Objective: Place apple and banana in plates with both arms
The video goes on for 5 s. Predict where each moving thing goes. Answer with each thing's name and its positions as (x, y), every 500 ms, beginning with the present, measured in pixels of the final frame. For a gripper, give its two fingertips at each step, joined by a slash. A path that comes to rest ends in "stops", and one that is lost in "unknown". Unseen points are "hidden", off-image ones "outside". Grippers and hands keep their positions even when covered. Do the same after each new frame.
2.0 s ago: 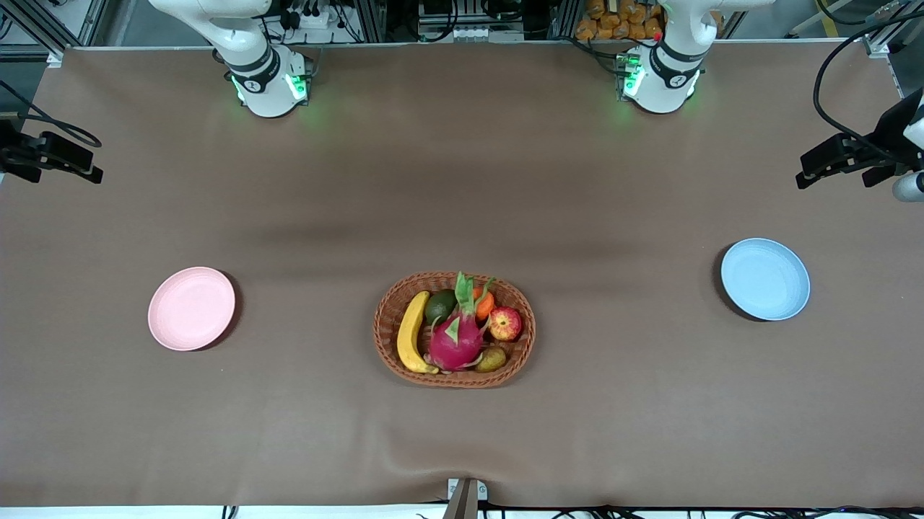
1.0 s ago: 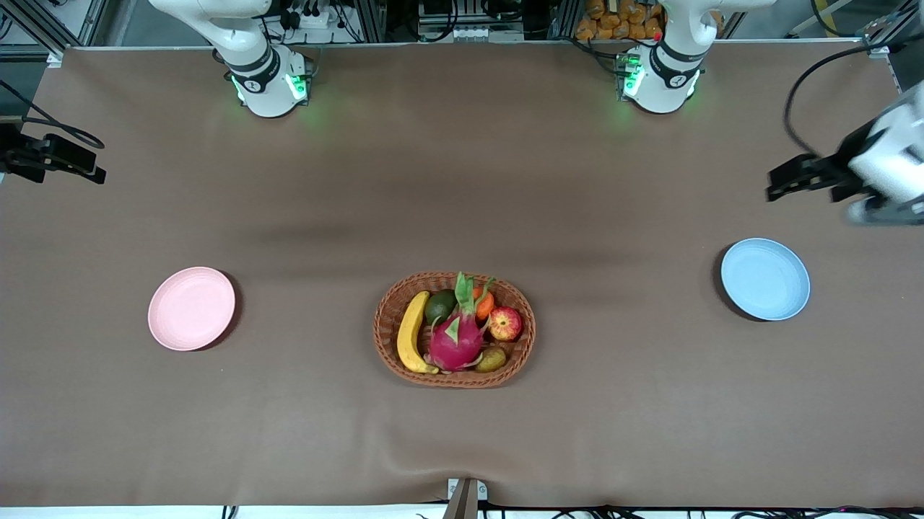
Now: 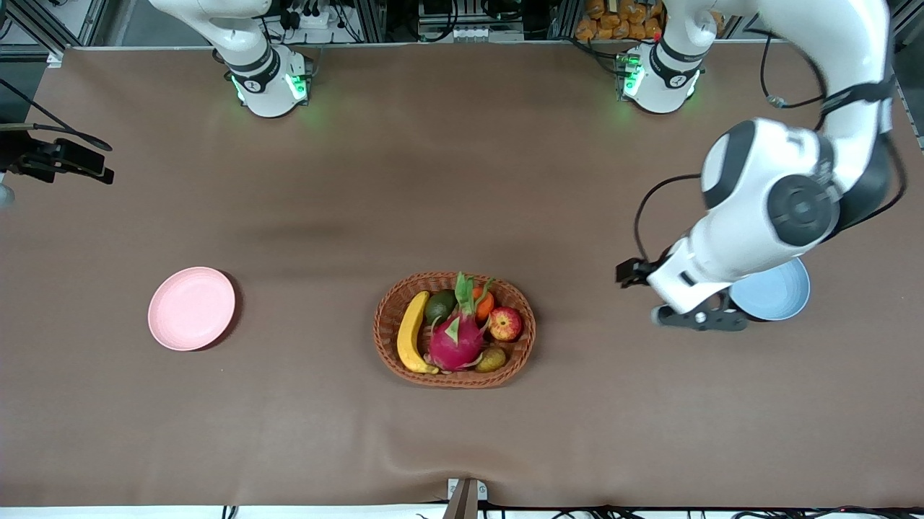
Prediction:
red apple: (505, 324) (505, 324) (505, 324) (505, 324) (505, 324) (505, 324) (505, 324) (505, 325) (503, 328) (504, 330) (529, 330)
robot's left gripper: (624, 284)/(673, 288) (550, 299)/(596, 309) (519, 311)/(561, 327) (495, 311)/(533, 331) (495, 314)/(528, 335) (489, 311)/(520, 332) (489, 315)/(518, 334) (490, 315)/(518, 335) (488, 317)/(518, 338) (490, 324)/(515, 341) (512, 315)/(541, 332)
robot's right gripper: (56, 177)/(110, 178) (56, 178)/(110, 179) (57, 178)/(112, 179) (68, 182)/(123, 181) (77, 184)/(131, 182) (122, 206)/(171, 202) (161, 228)/(208, 223) (191, 248)/(234, 242) (250, 284)/(293, 274) (300, 323)/(342, 314) (346, 351)/(386, 343)

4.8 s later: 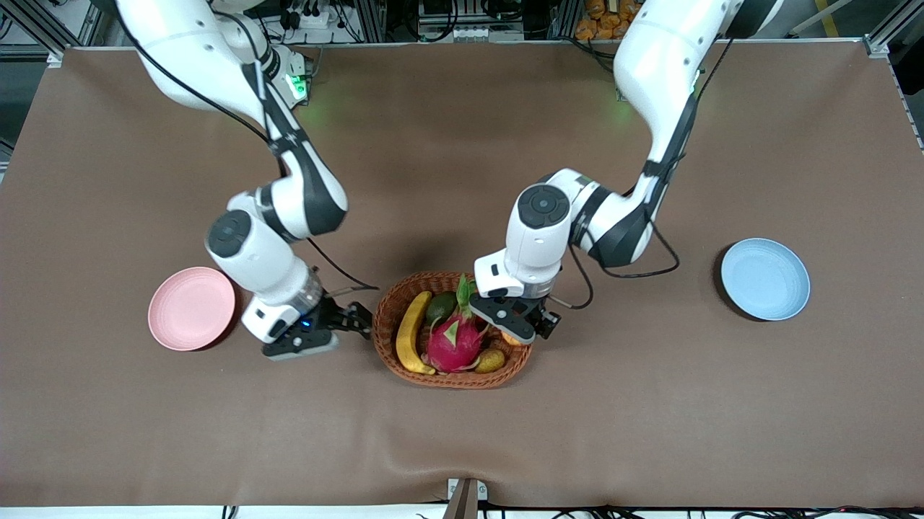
red apple: (514, 329) (567, 334) (667, 339) (722, 310) (776, 280) (767, 276) stops
yellow banana: (411, 334) (411, 334) (411, 334) (411, 334) (411, 334) (411, 334) (411, 334) (403, 339) (358, 331) (287, 317) (215, 303)
robot's left gripper: (504, 319)/(531, 336) (555, 325)/(586, 342) (665, 331)/(694, 351) (760, 295)/(788, 315) (774, 269)/(798, 289) (758, 265)/(779, 285) (760, 263)/(789, 290) (796, 276)/(830, 309) (790, 292)/(832, 322) (742, 273)/(788, 296) (727, 227)/(781, 243)
robot's right gripper: (327, 346)/(368, 337) (364, 351)/(402, 345) (380, 340)/(415, 340) (382, 336)/(415, 339) (388, 330)/(420, 336) (401, 330)/(416, 333) (401, 330)/(415, 333) (395, 336)/(410, 338) (357, 327)/(373, 331) (239, 298)/(256, 303) (195, 297)/(212, 300)

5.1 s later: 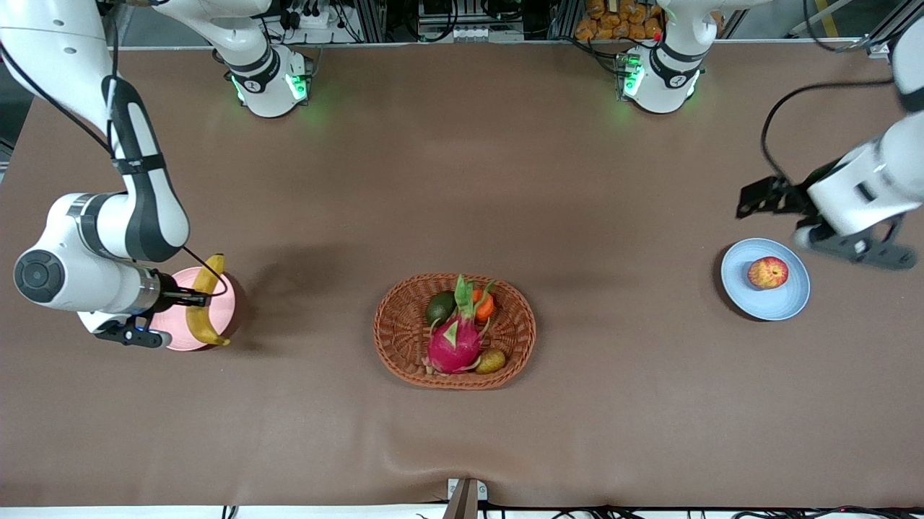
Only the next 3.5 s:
robot's left gripper: (737, 217)/(792, 231) (809, 151)/(870, 156) (816, 159)/(878, 161) (807, 172)/(868, 170) (806, 177)/(866, 175) stops
robot's right gripper: (191, 297)/(207, 300) (172, 295)/(188, 297) (167, 292)/(195, 294) (161, 288)/(202, 288) (137, 268)/(184, 266) (85, 204)/(140, 200) (37, 155)/(99, 150) (35, 159)/(97, 155)

